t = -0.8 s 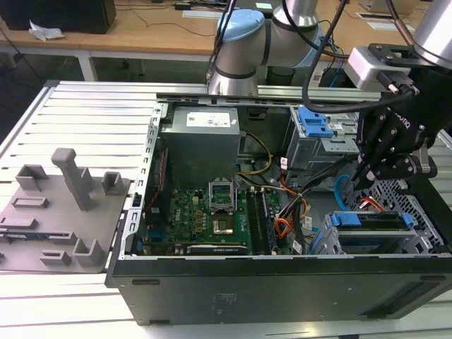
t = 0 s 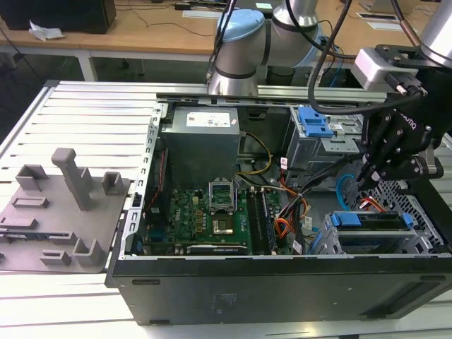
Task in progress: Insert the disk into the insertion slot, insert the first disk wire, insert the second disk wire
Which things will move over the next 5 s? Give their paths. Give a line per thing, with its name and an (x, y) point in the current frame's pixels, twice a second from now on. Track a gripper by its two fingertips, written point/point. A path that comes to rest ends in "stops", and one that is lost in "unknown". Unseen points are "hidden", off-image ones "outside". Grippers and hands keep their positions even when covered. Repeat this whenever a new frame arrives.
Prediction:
blue SATA cable: (342, 188) (344, 190) (346, 191) (349, 193) (351, 195) stops
gripper: (361, 181)/(363, 185) (364, 187)/(366, 191) (367, 197)/(369, 201) (371, 200)/(372, 204) (372, 206)/(373, 209) (373, 208)/(375, 212) (373, 209)/(375, 213) (373, 212)/(375, 216) (372, 210)/(376, 218) (377, 203)/(381, 212) (382, 196)/(387, 205)

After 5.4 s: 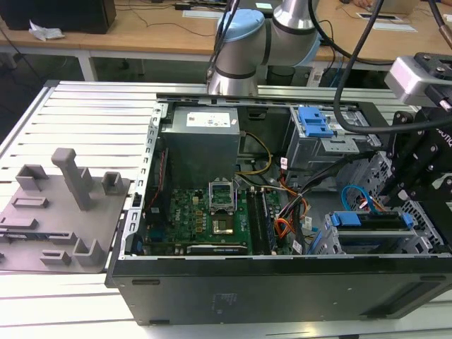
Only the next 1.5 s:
gripper: (384, 194)/(388, 203) (385, 197)/(387, 200) (386, 198)/(386, 199) (366, 199)/(366, 200)

